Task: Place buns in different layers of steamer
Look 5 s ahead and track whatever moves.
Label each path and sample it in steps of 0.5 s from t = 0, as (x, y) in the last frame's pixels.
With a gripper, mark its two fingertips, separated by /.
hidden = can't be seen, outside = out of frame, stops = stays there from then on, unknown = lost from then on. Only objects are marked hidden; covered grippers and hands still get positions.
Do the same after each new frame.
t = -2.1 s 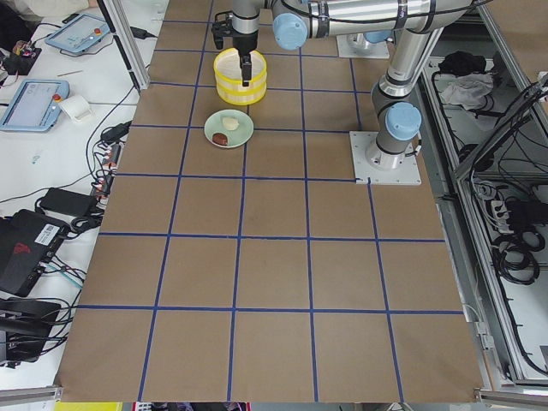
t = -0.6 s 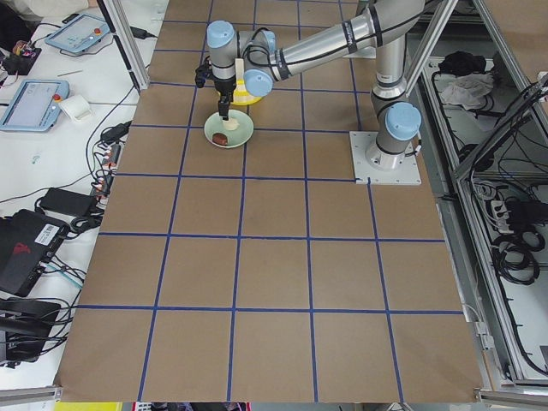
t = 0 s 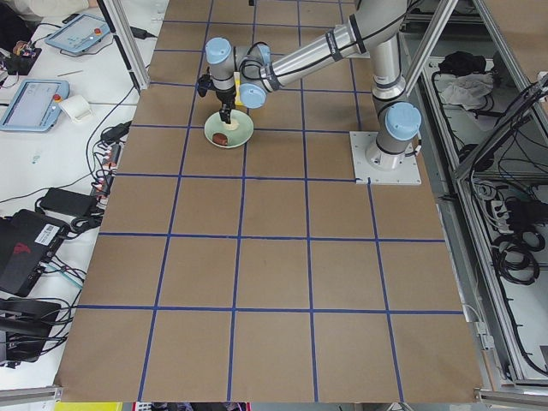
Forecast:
white bun: (230, 123) (230, 123) (230, 123) (229, 119) (229, 116) (229, 114) (230, 111) (231, 109) (232, 103) (237, 88) (241, 73)
yellow steamer layer: (241, 70) (241, 70) (241, 70) (241, 70) (241, 70) (242, 69) (242, 67) (243, 52) (245, 37) (252, 21) (258, 5)
robot's left gripper: (229, 123)/(233, 108) (227, 129)/(231, 115) (226, 132)/(230, 119) (226, 126)/(227, 124) (227, 116)/(227, 115) (227, 114)/(228, 113) (227, 114)/(228, 113) (227, 114)/(228, 112) (229, 107)/(229, 105) (233, 86)/(233, 84) (239, 71)/(239, 70)
robot's right gripper: (251, 7)/outside (243, 39)/(245, 27) (242, 53)/(244, 42) (243, 56)/(246, 45) (243, 58)/(246, 48) (245, 58)/(246, 54) (245, 56)/(245, 55) (243, 44)/(243, 43) (244, 17)/(244, 16) outside outside

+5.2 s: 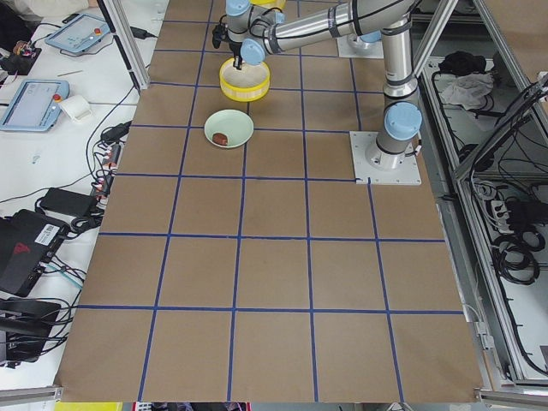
white bun: (242, 68) (242, 71) (242, 74) (241, 77) (241, 80) hidden hidden hidden hidden hidden hidden
yellow steamer layer: (260, 0) (260, 0) (260, 0) (260, 0) (259, 2) (247, 20) (236, 37) (238, 47) (240, 57) (241, 62) (242, 64)
robot's left gripper: (239, 69)/(239, 68) (239, 71)/(240, 65) (237, 73)/(240, 56) (237, 72)/(240, 55) (230, 80)/(235, 63) (217, 107)/(222, 92) (215, 129)/(222, 114) (217, 142)/(224, 127) (220, 145)/(225, 131) (221, 143)/(225, 135) (223, 136)/(224, 134)
robot's right gripper: outside outside outside outside outside outside (240, 26)/(240, 25) (242, 42)/(243, 41) (243, 46)/(244, 45) (244, 48)/(245, 47) (246, 49)/(247, 48)

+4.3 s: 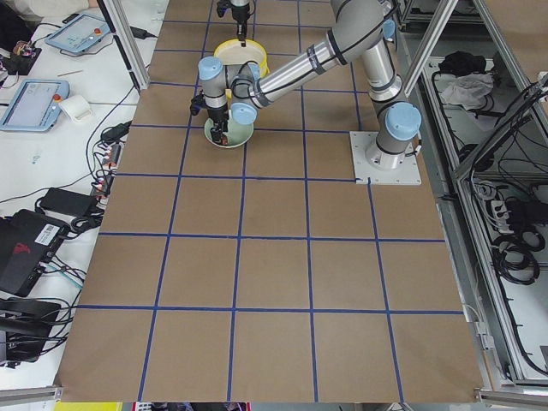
brown bun: (220, 139) (222, 133) (224, 128) (224, 120) (224, 115) (223, 112) (223, 111) (223, 109) (225, 100) (231, 82) (237, 64)
robot's left gripper: (220, 145)/(226, 131) (222, 140)/(223, 136) (225, 131)/(226, 129) (227, 121)/(227, 119) (226, 115)/(227, 113) (226, 114)/(227, 112) (226, 114)/(227, 112) (226, 114)/(226, 112) (225, 98)/(225, 96) (232, 62)/(232, 60) (241, 54)/(241, 52)
robot's right gripper: (244, 48)/(244, 47) (246, 49)/(246, 48) (246, 50)/(247, 49) (247, 50)/(247, 49) (247, 51)/(248, 50) (247, 51)/(248, 50) (247, 52)/(248, 50) (243, 46)/(245, 39) (248, 11)/(250, 3) outside outside

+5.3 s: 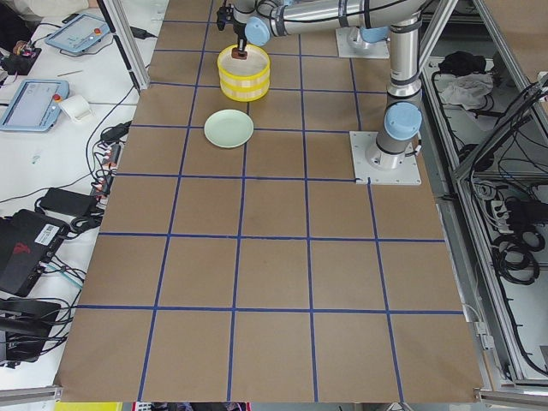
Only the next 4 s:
brown bun: (240, 54) (246, 61) (251, 67) stops
robot's left gripper: (241, 56)/(242, 54) (240, 61)/(242, 48) (239, 61)/(242, 45) (233, 65)/(237, 50) (225, 89)/(228, 74) (236, 89)/(236, 72) (249, 79)/(248, 62) stops

